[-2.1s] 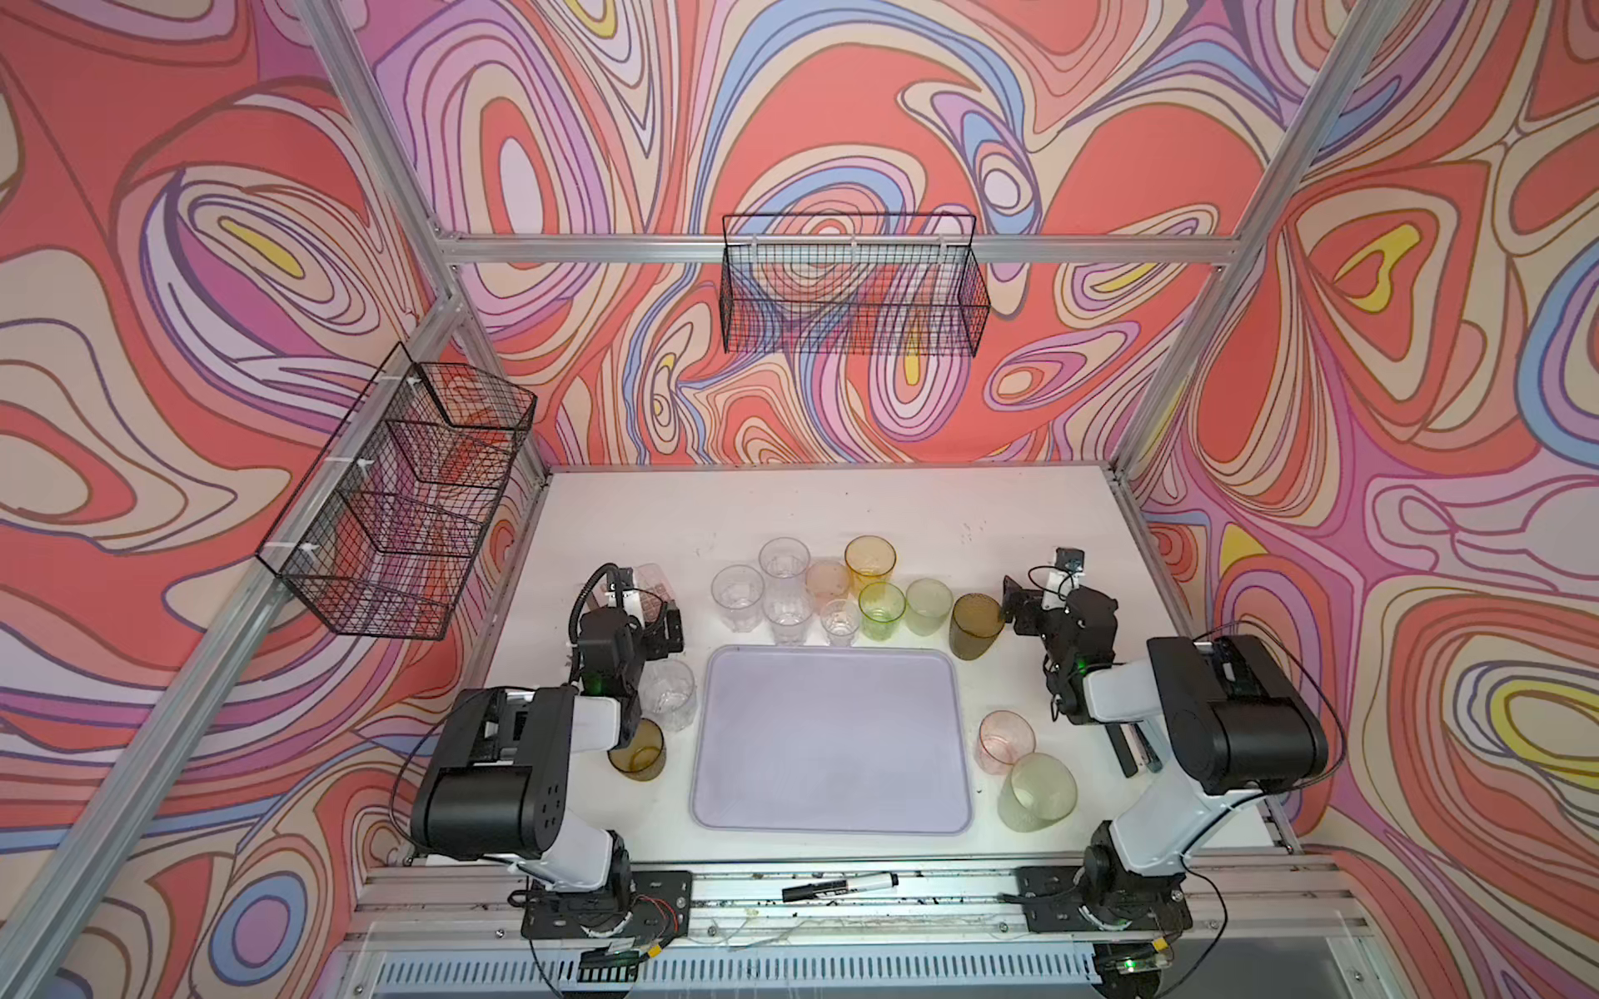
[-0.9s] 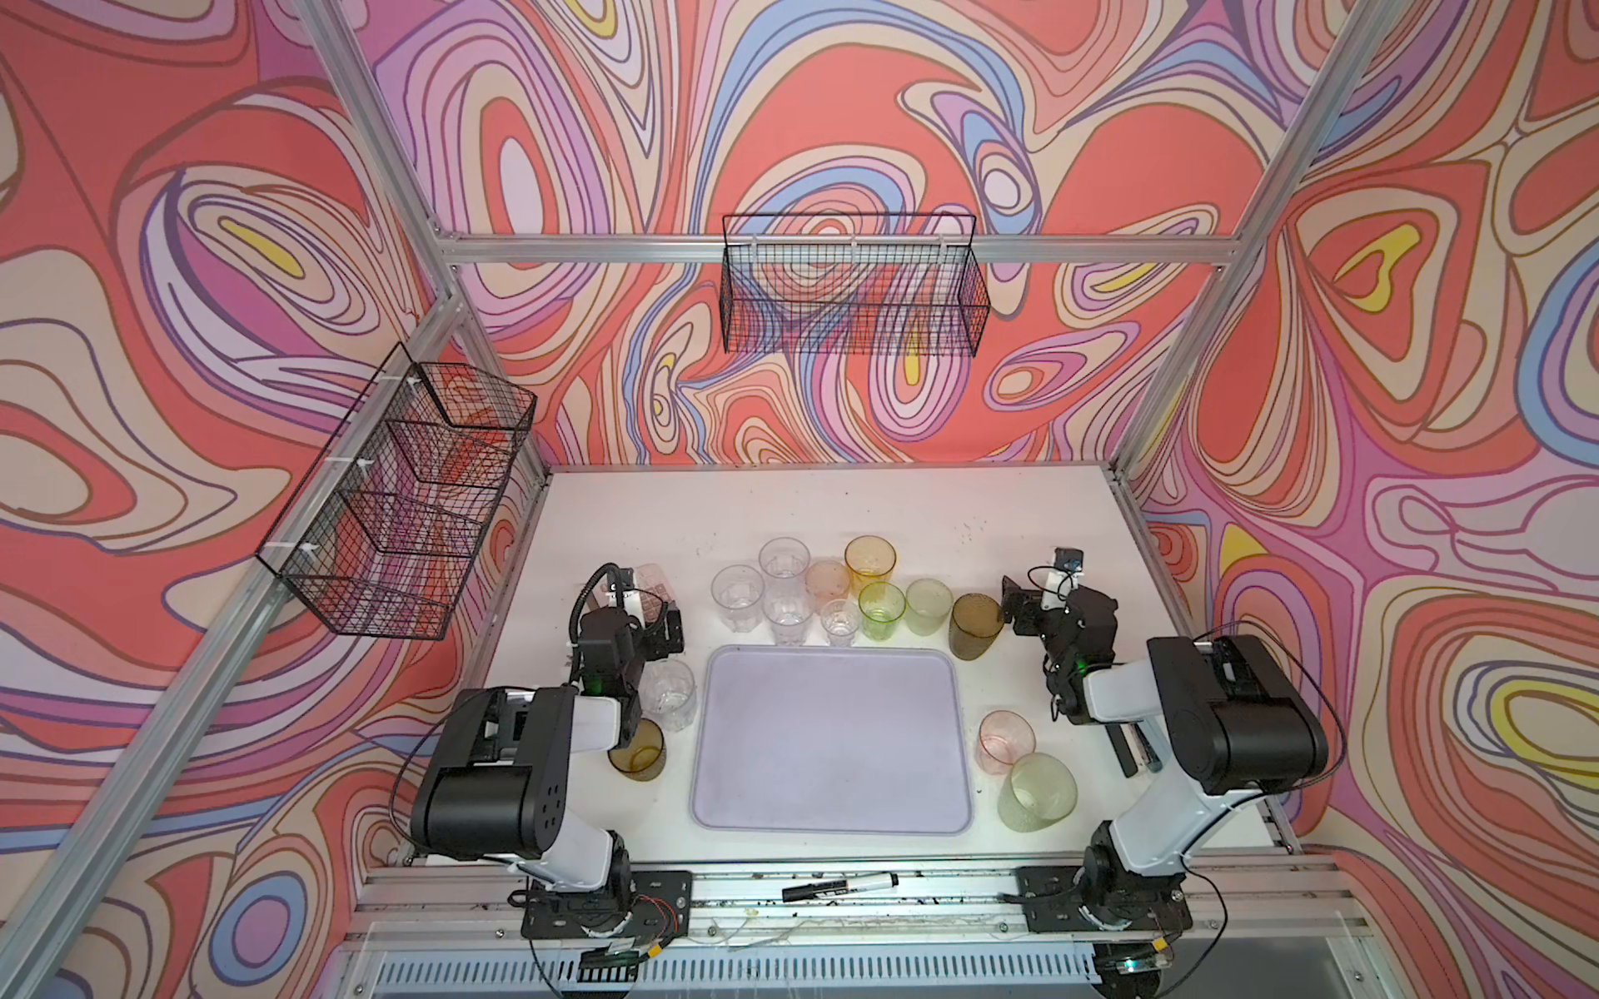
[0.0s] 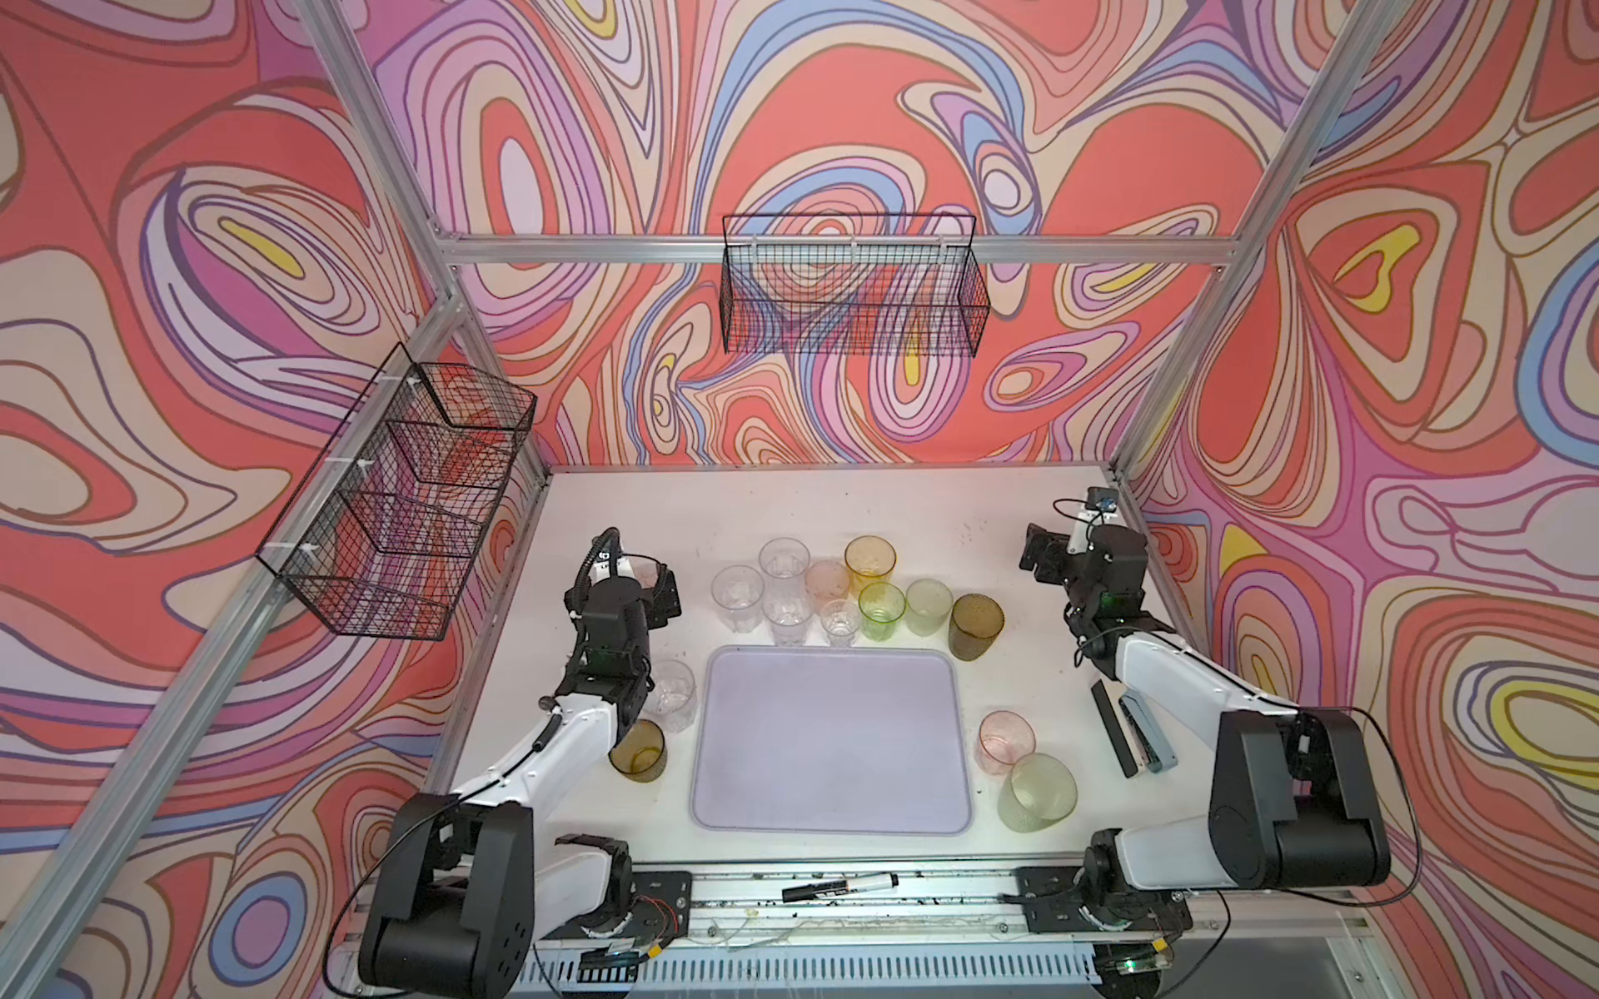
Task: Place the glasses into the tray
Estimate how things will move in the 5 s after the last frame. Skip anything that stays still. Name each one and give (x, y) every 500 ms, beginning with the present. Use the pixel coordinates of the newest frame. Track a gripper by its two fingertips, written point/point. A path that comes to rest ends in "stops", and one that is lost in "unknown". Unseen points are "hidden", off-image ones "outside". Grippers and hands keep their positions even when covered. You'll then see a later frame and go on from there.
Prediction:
brown glass: (974, 627) (974, 627) (974, 627) (974, 627) (974, 627) (973, 624) (970, 621) (975, 620) (985, 625) (961, 634) (945, 644)
robot's left gripper: (593, 578)/(658, 566) (621, 540)/(688, 529) (683, 540)/(743, 538) (699, 548)/(755, 551) stops
robot's right gripper: (1029, 527)/(1088, 536) (1029, 535)/(1086, 552) (1019, 570)/(1063, 585) (993, 598)/(1023, 605) (982, 612)/(1005, 616) (989, 610)/(1003, 613) (995, 613)/(997, 613) (1003, 617)/(1003, 617) (1015, 617)/(1015, 617) (988, 626)/(988, 626) (973, 637)/(973, 637)

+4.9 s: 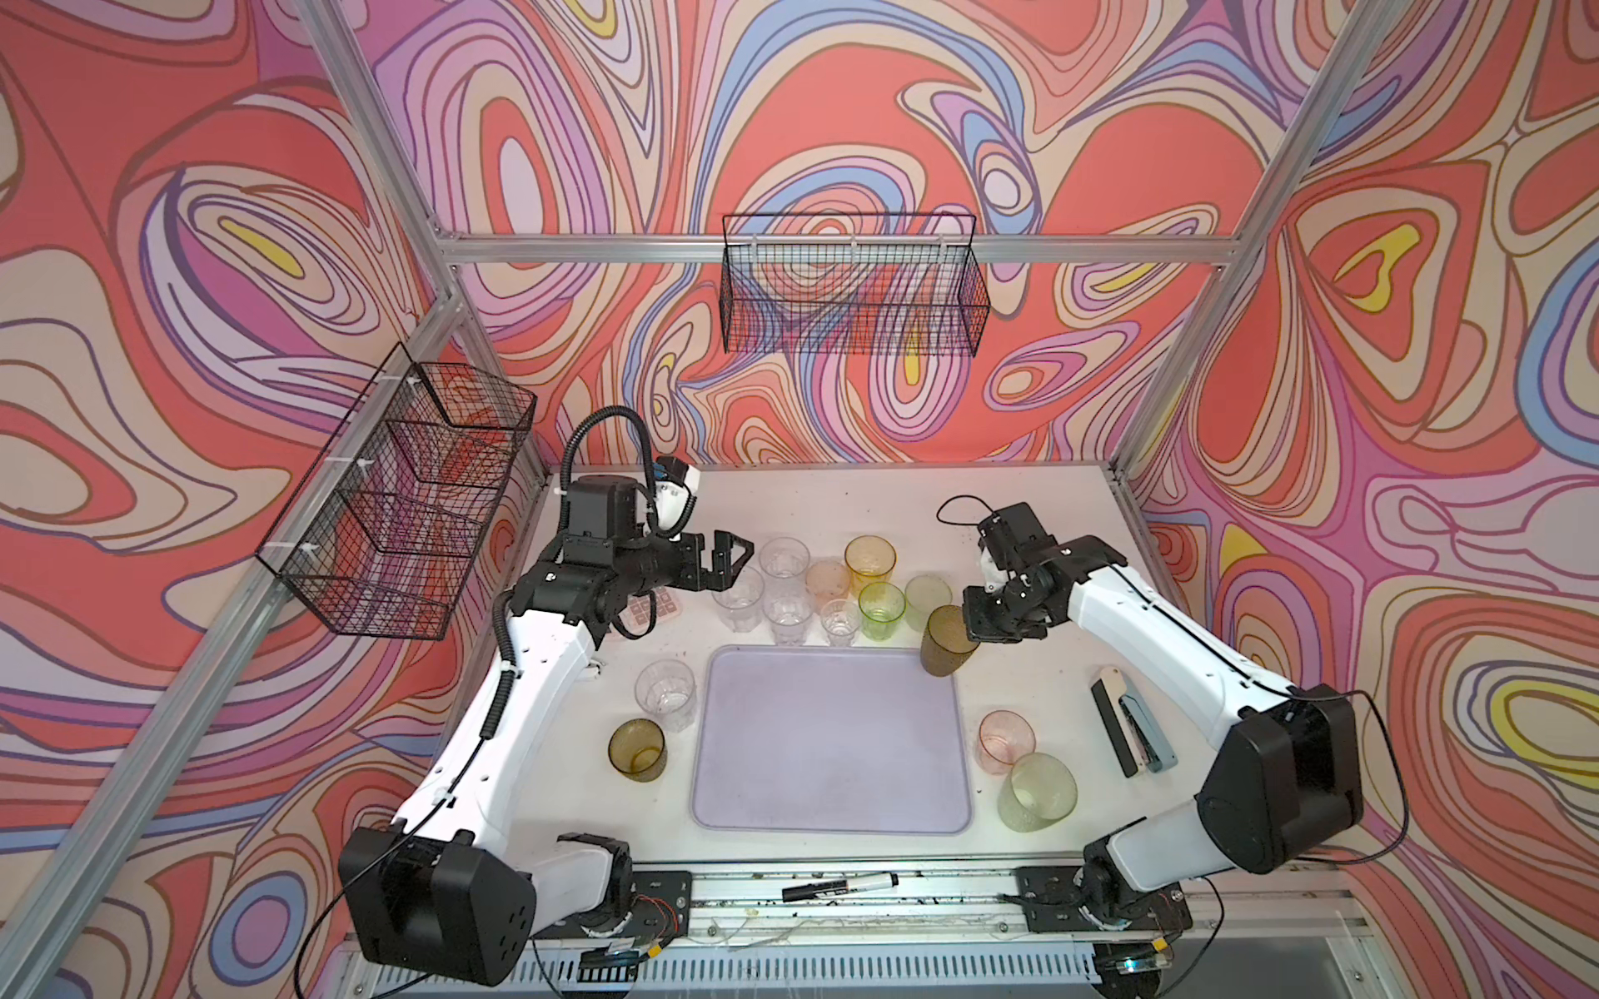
robot's right gripper: (975, 632)/(975, 632) (966, 645)/(966, 645) (962, 647)/(962, 647) (962, 647)/(963, 647) (957, 650)/(968, 650) (967, 651)/(987, 651) (983, 672)/(1006, 673) (976, 705)/(998, 705) (970, 732)/(987, 731) stops

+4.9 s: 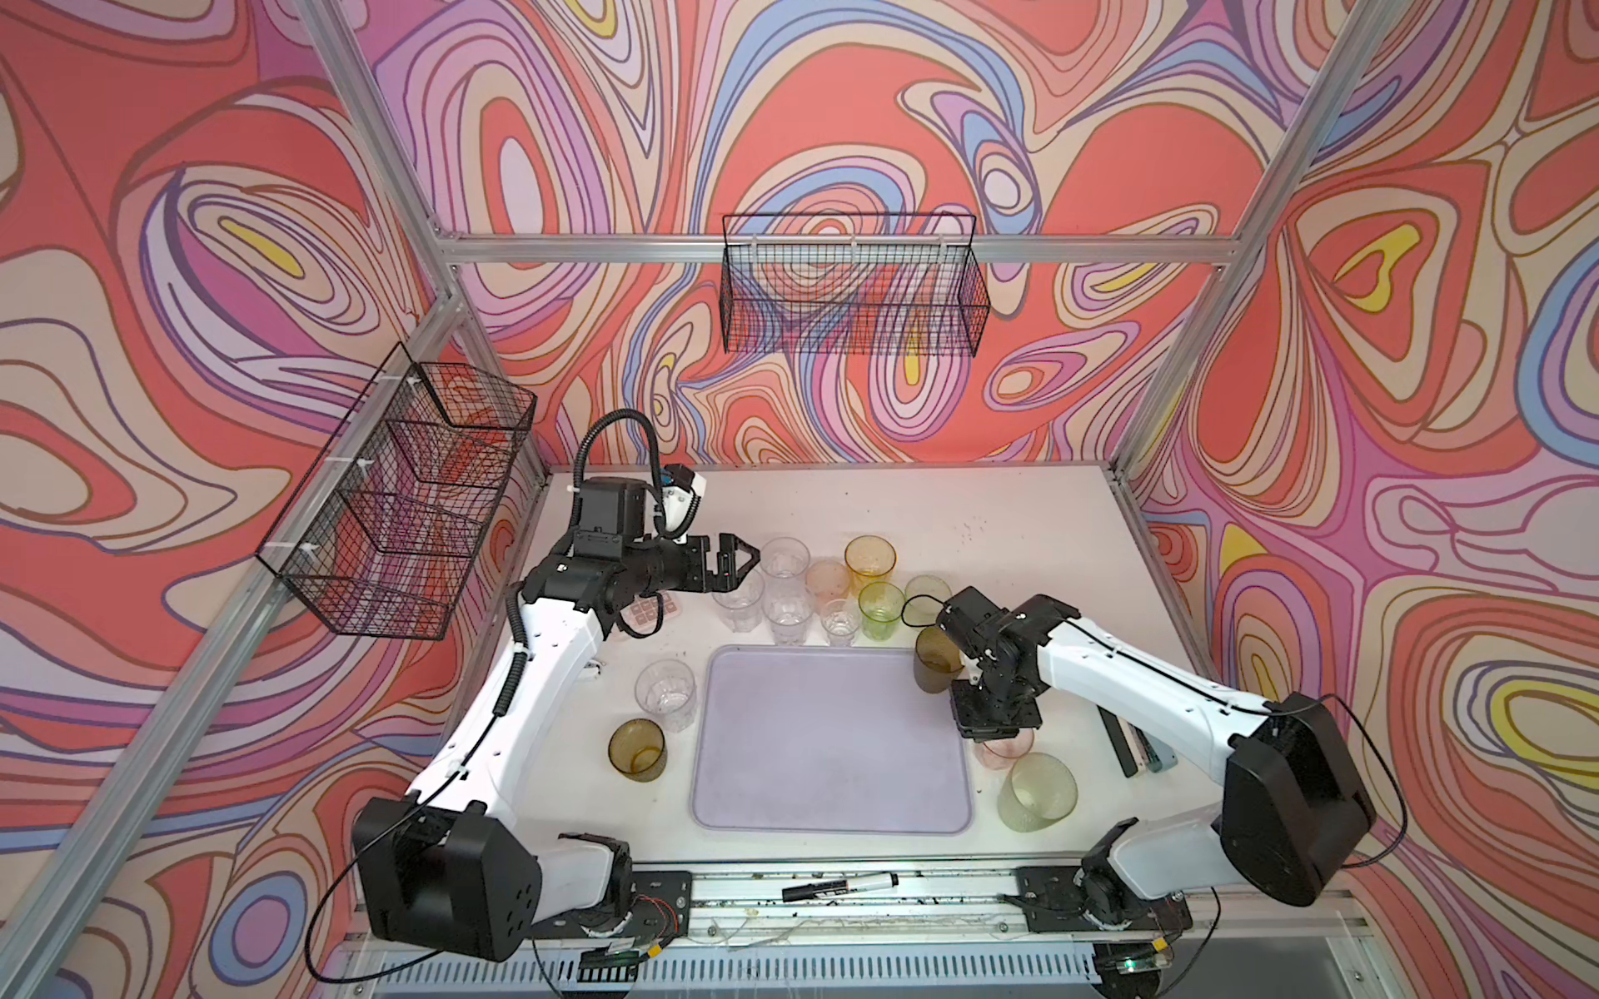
pink glass: (1002, 739) (1009, 727) (1002, 702) (983, 707) (963, 709) (954, 712) stops
robot's right gripper: (977, 738)/(977, 738) (984, 726)/(984, 726) (978, 700)/(978, 700) (957, 710)/(957, 710) (936, 719)/(936, 719) (930, 717)/(930, 717) (929, 725)/(929, 725) (927, 721)/(929, 721) (917, 715)/(932, 712) (922, 706)/(954, 700) (955, 716)/(992, 713)

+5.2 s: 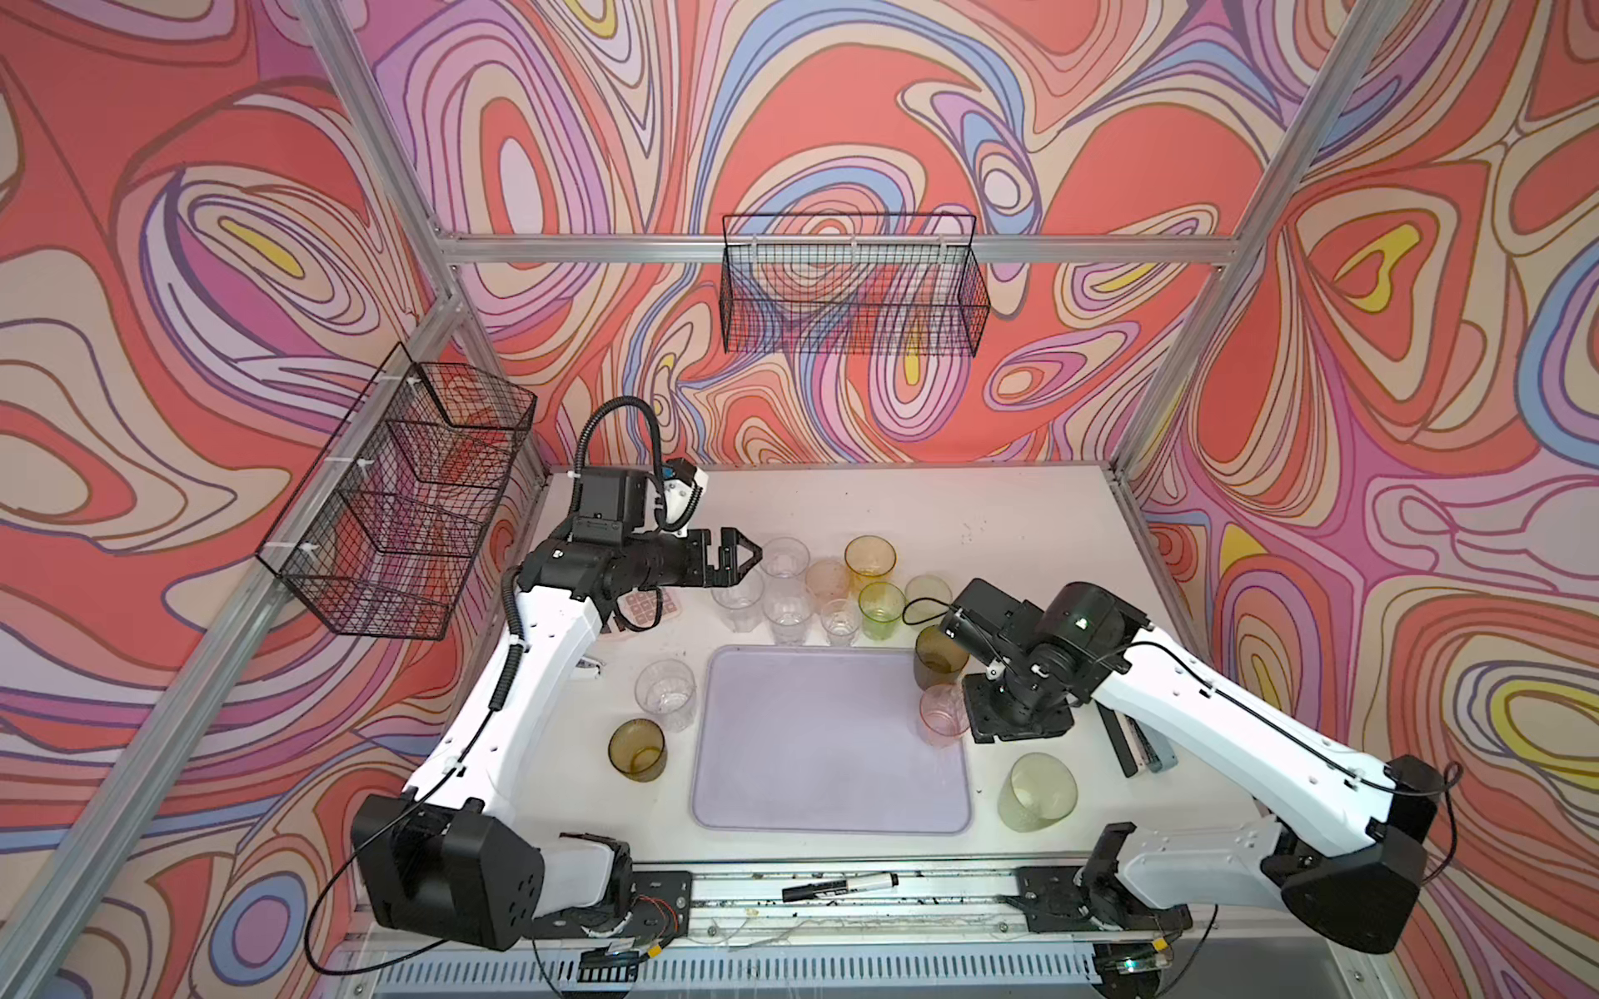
large pale green glass: (1037, 792) (1037, 792) (1037, 792) (1037, 792) (1037, 792) (1037, 791) (1037, 785) (1023, 778) (1000, 776) (977, 774) (964, 774)
robot's right gripper: (976, 731)/(1014, 727) (1006, 777)/(1041, 778) (1007, 792)/(1028, 793) (1001, 792)/(1016, 793) (1005, 792)/(1014, 792) (1012, 792)/(1012, 792) (1014, 785)/(1014, 785) (1000, 774)/(1000, 774) (977, 778)/(977, 778) (954, 776)/(954, 776) (939, 777)/(939, 777)

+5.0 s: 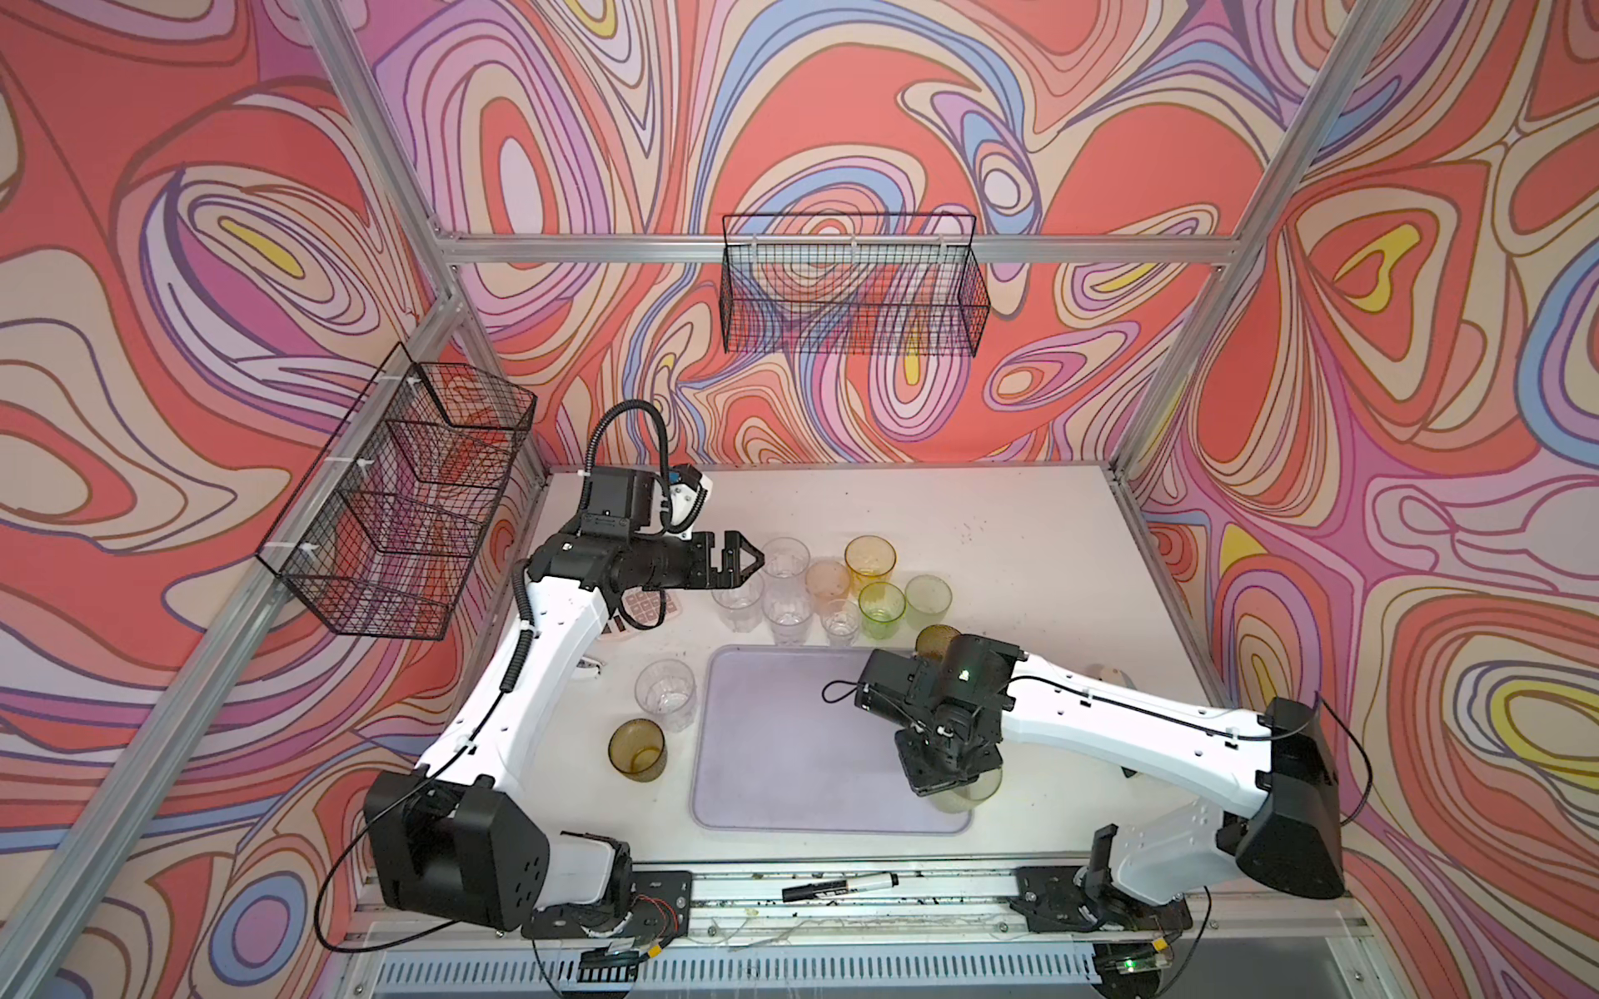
robot's right gripper: (939, 777)/(939, 777) (933, 778)/(933, 778) (934, 780)/(934, 780) (929, 780)/(941, 777) (923, 752)/(944, 746) (919, 692)/(942, 686) (924, 638)/(946, 634) (942, 610)/(961, 609) (917, 601)/(933, 598) stops

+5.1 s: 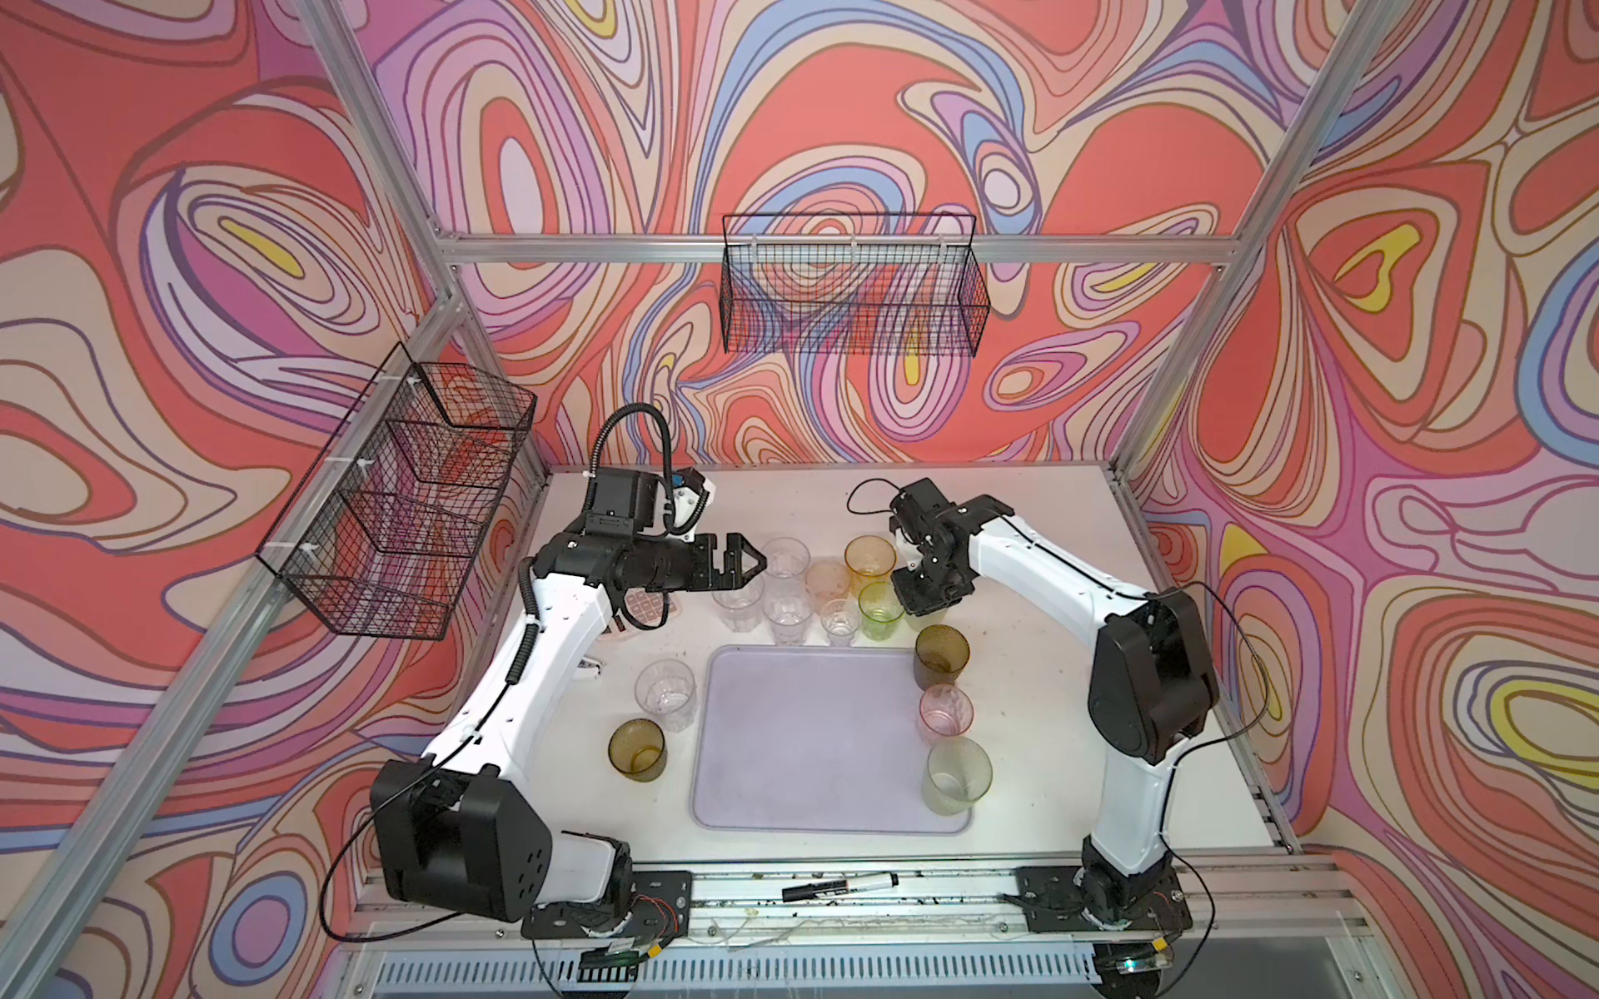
small pale green glass: (927, 604) (927, 604) (931, 602) (945, 597) (962, 590) (979, 583) (974, 577) (943, 585) (915, 604) (896, 624) (877, 644)
robot's right gripper: (912, 609)/(923, 605) (914, 611)/(923, 608) (916, 607)/(922, 605) (923, 602)/(923, 602) (930, 595)/(930, 595) (956, 585)/(956, 585) (959, 577)/(959, 577) (919, 585)/(919, 585) (875, 611)/(875, 611) (860, 639)/(860, 639) (850, 652)/(850, 652)

